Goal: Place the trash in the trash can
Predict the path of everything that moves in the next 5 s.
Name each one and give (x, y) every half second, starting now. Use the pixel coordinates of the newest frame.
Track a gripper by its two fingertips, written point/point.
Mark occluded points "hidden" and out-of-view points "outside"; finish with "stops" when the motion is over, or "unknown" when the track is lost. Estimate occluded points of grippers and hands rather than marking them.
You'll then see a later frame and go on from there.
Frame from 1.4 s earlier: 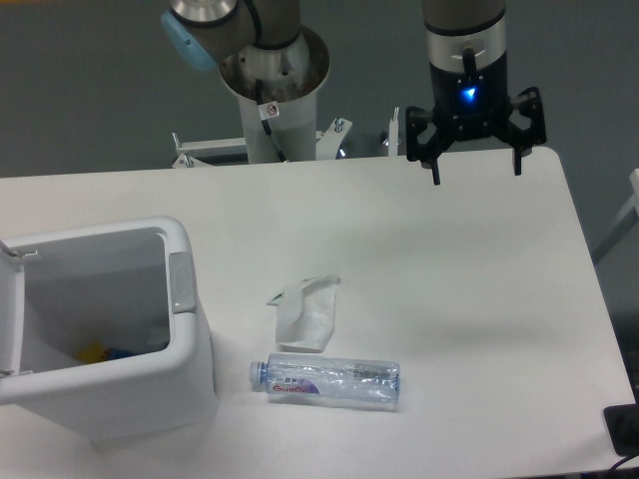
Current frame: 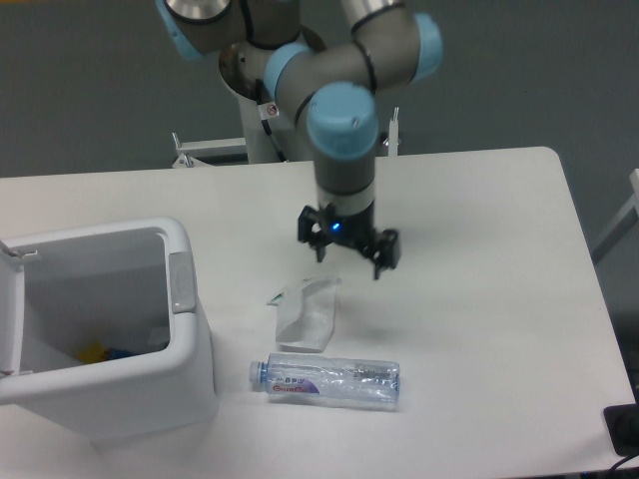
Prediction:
white plastic wrapper: (306, 313) (306, 313) (327, 304) (351, 291) (345, 258) (156, 250) (137, 309) (125, 341) stops
gripper: (377, 271)/(325, 255) (322, 321)/(279, 299) (302, 314)/(302, 314) (334, 267)/(334, 267) (338, 249)/(338, 249) (111, 223)/(111, 223) (74, 268)/(2, 234) (162, 275)/(72, 247) (377, 295)/(335, 331) (389, 342)/(359, 384) (391, 350)/(364, 394)

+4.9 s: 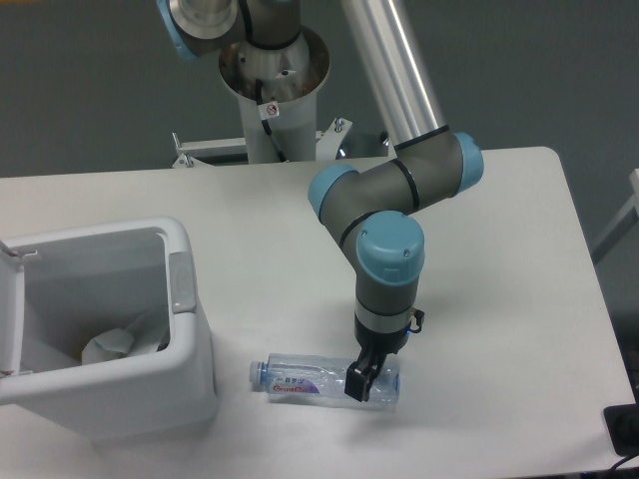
clear plastic bottle: (327, 381) (327, 381) (327, 368) (326, 344) (321, 342) (321, 341) (360, 326) (423, 294) (303, 298) (169, 309) (133, 310)
gripper: (390, 354)/(361, 397) (392, 355)/(369, 400) (392, 366)/(370, 410) (390, 371)/(373, 404) (386, 371)/(368, 403) (383, 374)/(367, 400) (417, 365)/(399, 390) (518, 311)/(496, 337) (388, 315)/(334, 329) (150, 353)/(87, 356) (146, 314)/(34, 317)

